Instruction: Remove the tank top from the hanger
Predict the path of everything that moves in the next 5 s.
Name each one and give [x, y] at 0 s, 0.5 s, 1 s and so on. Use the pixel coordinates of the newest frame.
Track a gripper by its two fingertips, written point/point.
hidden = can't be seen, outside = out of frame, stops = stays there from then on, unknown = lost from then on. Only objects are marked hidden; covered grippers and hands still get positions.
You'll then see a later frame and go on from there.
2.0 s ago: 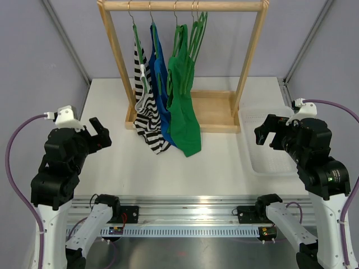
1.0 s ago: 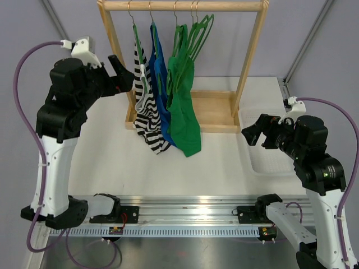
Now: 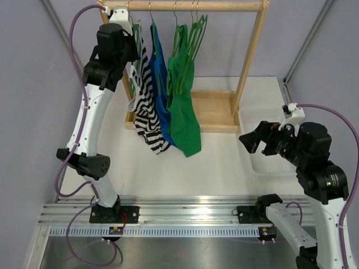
black-and-white striped tank top: [145, 103] [143, 102] [140, 104] [136, 129] [143, 166] [160, 179] [160, 177] [160, 177] [173, 172] [172, 170] [163, 168]
green hanger: [135, 52] [130, 52] [122, 59] [121, 110] [140, 173] [150, 171] [151, 168] [151, 168] [155, 169] [153, 158] [149, 119]
robot's left gripper: [131, 47]/[135, 46] [130, 45]/[131, 45] [118, 43]/[119, 43] [111, 102]/[111, 102] [138, 163]/[138, 163] [154, 161]/[154, 161] [152, 160]/[152, 160] [152, 160]/[152, 160] [152, 162]/[152, 162] [148, 161]/[148, 161] [126, 135]/[126, 135]
robot's right gripper: [241, 136]/[260, 136] [240, 137]/[258, 136] [238, 137]/[257, 136] [224, 141]/[235, 136] [201, 155]/[209, 153] [183, 159]/[193, 157] [193, 154]/[196, 153] [187, 157]/[193, 155] [204, 148]/[204, 148] [211, 149]/[211, 149] [197, 161]/[197, 161]

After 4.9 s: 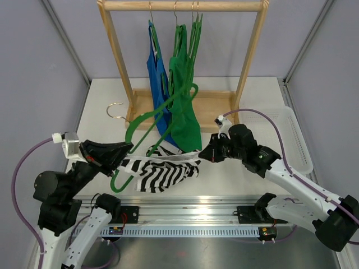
black-and-white striped tank top: [164, 170] [162, 163] [161, 163] [158, 169] [154, 172] [168, 175] [186, 179] [205, 183] stops
green hanger: [150, 128] [145, 92] [155, 82] [132, 87] [102, 79] [101, 82] [107, 90] [114, 99] [121, 85] [128, 60] [136, 44]
robot's left gripper: [132, 142]/[133, 142] [127, 109]/[127, 109] [130, 106]/[130, 106] [125, 120]/[125, 120] [98, 111]/[98, 111] [116, 119]/[116, 119] [98, 115]/[98, 115] [108, 104]/[108, 104] [118, 77]/[118, 77] [130, 56]/[130, 56] [136, 38]/[136, 38]
robot's right gripper: [200, 155]/[200, 155] [201, 167]/[201, 167] [193, 165]/[193, 165] [186, 160]/[186, 160] [187, 177]/[187, 177] [182, 163]/[182, 163] [201, 165]/[201, 165] [220, 158]/[229, 157] [202, 166]/[220, 162] [204, 169]/[220, 165] [201, 171]/[217, 167]

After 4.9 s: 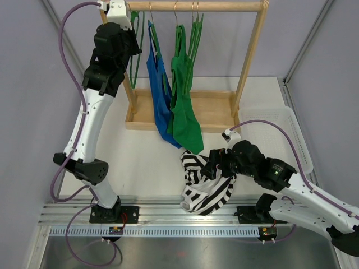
black-and-white striped tank top: [207, 184] [207, 184] [207, 184] [203, 183] [225, 149] [253, 134] [265, 139] [269, 142] stops
green hanger: [136, 44] [140, 48] [143, 52] [145, 52] [143, 50] [144, 50] [144, 50] stops
robot's left gripper: [133, 35]/[133, 35] [131, 46]/[142, 46] [91, 73]/[117, 66] [86, 114]/[111, 107] [96, 135]/[119, 131] [98, 132]/[121, 129] [90, 122]/[114, 118] [102, 75]/[127, 72] [136, 48]/[158, 47] [153, 44]/[162, 44] [155, 45]/[155, 45]
robot's right gripper: [201, 171]/[218, 166] [198, 172]/[214, 168] [193, 178]/[212, 172] [201, 179]/[201, 179] [224, 143]/[224, 143] [281, 114]/[281, 114] [262, 128]/[283, 135] [251, 117]/[269, 123] [238, 133]/[253, 139] [236, 139]/[249, 142] [233, 142]/[245, 146]

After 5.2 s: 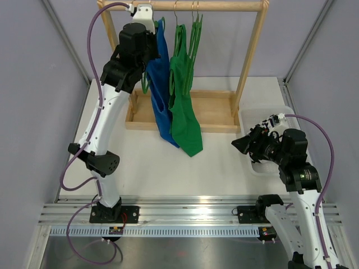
blue tank top: [161, 88] [153, 99] [151, 141] [158, 157] [161, 158] [162, 157] [166, 154] [166, 151] [171, 154] [179, 165] [180, 165]
green hanger: [153, 52] [140, 74] [140, 140] [152, 171] [155, 171] [154, 171] [155, 167] [154, 145] [131, 77] [105, 44] [115, 55]
green tank top: [184, 102] [184, 102] [183, 101] [183, 95] [184, 87] [185, 86] [185, 87] stops
green hanger: [176, 55] [177, 55] [178, 54] [180, 52] [181, 48] stops
robot's left gripper: [153, 42]/[153, 42] [138, 66]/[138, 66] [134, 133]/[134, 133] [152, 169]/[152, 169] [156, 166]/[156, 166] [152, 167]/[153, 167] [149, 171]/[149, 171] [142, 162]/[142, 162] [129, 97]/[129, 97] [100, 62]/[100, 62] [114, 100]/[114, 100]
robot's right gripper: [233, 142]/[245, 146] [231, 140]/[244, 143] [220, 142]/[228, 144] [185, 158]/[196, 158] [176, 153]/[178, 152] [189, 150]/[189, 150] [207, 145]/[207, 145] [208, 155]/[208, 155] [214, 165]/[214, 165] [217, 166]/[224, 166] [211, 161]/[227, 159]

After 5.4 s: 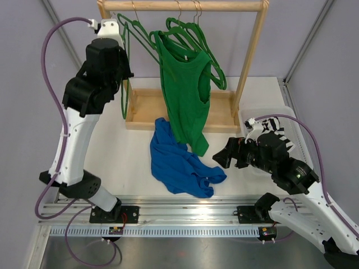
green hanger: [143, 43] [140, 48] [140, 49] [144, 52] stops
green hanger: [125, 64] [123, 52] [128, 48] [132, 51] [133, 52] [134, 52] [136, 51] [139, 49] [138, 50] stops
green tank top: [185, 90] [185, 90] [185, 90] [185, 90] [185, 90] [185, 90] [184, 90] [181, 90] [181, 97] [181, 97] [182, 93]
green hanger: [181, 47] [181, 47] [181, 47] [181, 47] [181, 47] [181, 47] [180, 46] [176, 46] [173, 49] stops
robot's left gripper: [124, 63]/[124, 63] [124, 45]/[124, 45] [129, 45]/[129, 45] [111, 48]/[134, 48] [123, 55]/[149, 53] [172, 55]/[195, 52] [172, 45]/[195, 40] [174, 45]/[187, 43] [165, 45]/[175, 44] [159, 50]/[182, 49] [123, 61]/[149, 60]
robot's right gripper: [214, 156]/[230, 154] [213, 156]/[230, 153] [209, 156]/[225, 152] [209, 154]/[225, 150] [213, 154]/[230, 150] [216, 155]/[232, 152] [214, 160]/[230, 157] [214, 161]/[229, 158] [212, 160]/[227, 157] [211, 160]/[226, 158] [195, 166]/[211, 161]

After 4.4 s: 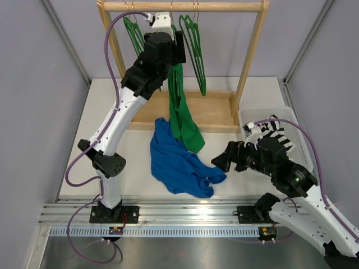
blue tank top: [181, 165] [181, 165] [181, 165] [179, 160] [205, 151] [247, 145] [256, 145] [265, 146] [268, 146] stops
green tank top: [181, 98] [181, 94] stops
robot's left gripper: [161, 49]/[179, 47] [132, 53]/[158, 51] [120, 109]/[143, 111] [100, 135]/[124, 134] [88, 138]/[112, 133] [88, 138]/[113, 133] [89, 138]/[113, 134] [90, 138]/[114, 134] [97, 125]/[121, 124] [127, 84]/[152, 84] [164, 53]/[190, 51]
robot's right gripper: [212, 160]/[227, 157] [200, 162]/[215, 159] [187, 174]/[204, 167] [188, 173]/[188, 173] [206, 128]/[206, 128] [281, 105]/[281, 105] [285, 110]/[285, 110] [287, 117]/[287, 117] [267, 139]/[267, 139] [273, 114]/[294, 125] [251, 124]/[270, 131]

